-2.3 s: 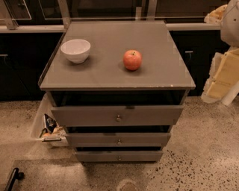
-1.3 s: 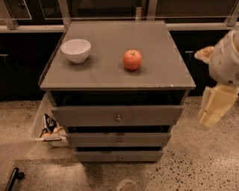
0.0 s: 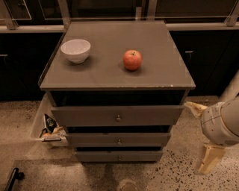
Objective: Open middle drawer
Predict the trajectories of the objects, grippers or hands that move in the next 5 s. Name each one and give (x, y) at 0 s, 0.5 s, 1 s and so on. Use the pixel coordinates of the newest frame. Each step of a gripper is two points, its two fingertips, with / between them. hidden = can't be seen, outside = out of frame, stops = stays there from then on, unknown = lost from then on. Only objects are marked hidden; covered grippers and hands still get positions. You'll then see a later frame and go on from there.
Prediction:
gripper: (184, 103)/(199, 173) (172, 123)/(185, 187) (161, 135)/(174, 190) (156, 135)/(169, 190) (152, 135)/(164, 186) (148, 135)/(159, 181) (145, 134)/(156, 177) (145, 132)/(153, 173) (144, 128)/(150, 167) (144, 125)/(148, 161) (145, 125)/(149, 161)

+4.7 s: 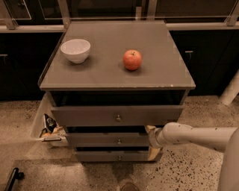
gray drawer with metal knob: (118, 122) (118, 122) (118, 122) (118, 122) (118, 122) (118, 123) (118, 123) (118, 123) (118, 123) (118, 125) (118, 127)
gripper: (145, 125)/(148, 160) (145, 125)/(149, 161) (146, 126)/(150, 162) (146, 126)/(149, 159) (143, 126)/(147, 155) (143, 129)/(145, 149) (143, 131)/(143, 143) (143, 131)/(143, 143) (143, 131)/(143, 143) (144, 133)/(144, 146) (146, 135)/(148, 152)

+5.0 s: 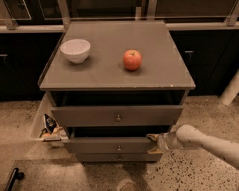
gray drawer with metal knob: (118, 127) (118, 136) (118, 140) (118, 140) (118, 140) (118, 141) (118, 142) (118, 143) (118, 144) (118, 146) (117, 148)
gripper: (146, 135)/(148, 152) (150, 146)/(151, 159) (153, 147)/(155, 167) (154, 144)/(158, 173) (151, 143)/(157, 177) (150, 151)/(153, 171) (149, 153)/(150, 168) (150, 155)/(150, 169) (150, 157)/(151, 171) (151, 159)/(152, 173) (152, 162)/(154, 176)

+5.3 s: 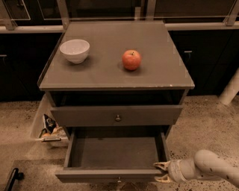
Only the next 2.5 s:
gripper: (153, 165)/(155, 178) (154, 166)/(158, 183) (155, 168)/(161, 188) (156, 164)/(166, 190) (157, 156)/(170, 190) (156, 147)/(172, 190)

